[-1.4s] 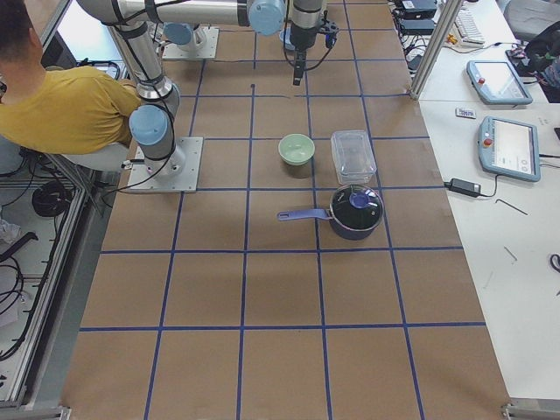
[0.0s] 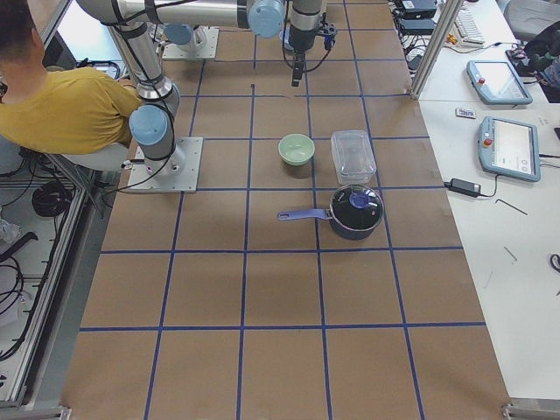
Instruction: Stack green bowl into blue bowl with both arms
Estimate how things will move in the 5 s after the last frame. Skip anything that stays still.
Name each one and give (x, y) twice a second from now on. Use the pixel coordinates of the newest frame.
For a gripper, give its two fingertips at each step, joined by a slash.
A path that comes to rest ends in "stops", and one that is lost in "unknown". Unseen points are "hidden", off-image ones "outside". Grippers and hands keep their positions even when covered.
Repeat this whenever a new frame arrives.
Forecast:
blue bowl: (293, 39) (293, 39) (293, 39) (293, 39) hidden hidden hidden (296, 40) (304, 43) (310, 50) (311, 65)
left gripper: (295, 87)/(297, 82) (295, 86)/(297, 81) (295, 85)/(297, 80) (296, 85)/(297, 81) (296, 98)/(298, 94) (297, 111)/(299, 107) (297, 125)/(300, 121) (295, 138)/(297, 133) (290, 142)/(292, 137) (286, 144)/(289, 139) (286, 143)/(288, 139)
right gripper: outside outside outside outside outside outside (294, 27)/(294, 23) (294, 35)/(295, 31) (302, 39)/(303, 36) (307, 46)/(308, 43) (308, 59)/(308, 57)

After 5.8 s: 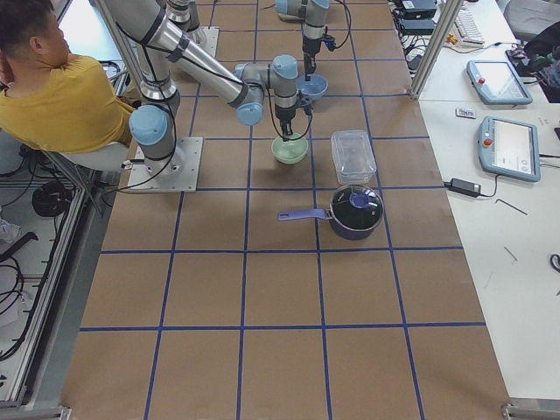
green bowl: (290, 149) (298, 137) (307, 126) (312, 111) (316, 94) (318, 82) (317, 79) (315, 78) (314, 79) (312, 83) (312, 85)
left gripper: (285, 141)/(287, 138) (294, 129)/(296, 126) (303, 117)/(304, 114) (310, 102)/(311, 99) (316, 86)/(317, 83) (319, 75)/(320, 73) (319, 73)/(320, 70) (318, 72)/(319, 70) (318, 71)/(319, 68) (319, 69)/(320, 65) (323, 69)/(324, 65)

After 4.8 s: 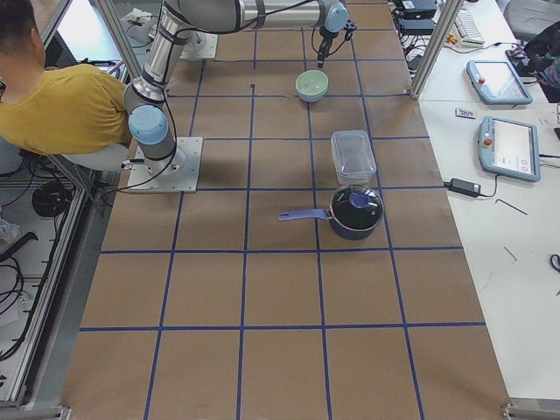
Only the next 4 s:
left gripper: (319, 68)/(320, 64) (327, 70)/(329, 66) (335, 72)/(337, 68) (330, 73)/(331, 69) (318, 75)/(318, 70) (306, 75)/(306, 71) (296, 76)/(297, 71) (292, 77)/(294, 73) (290, 79)/(291, 74)

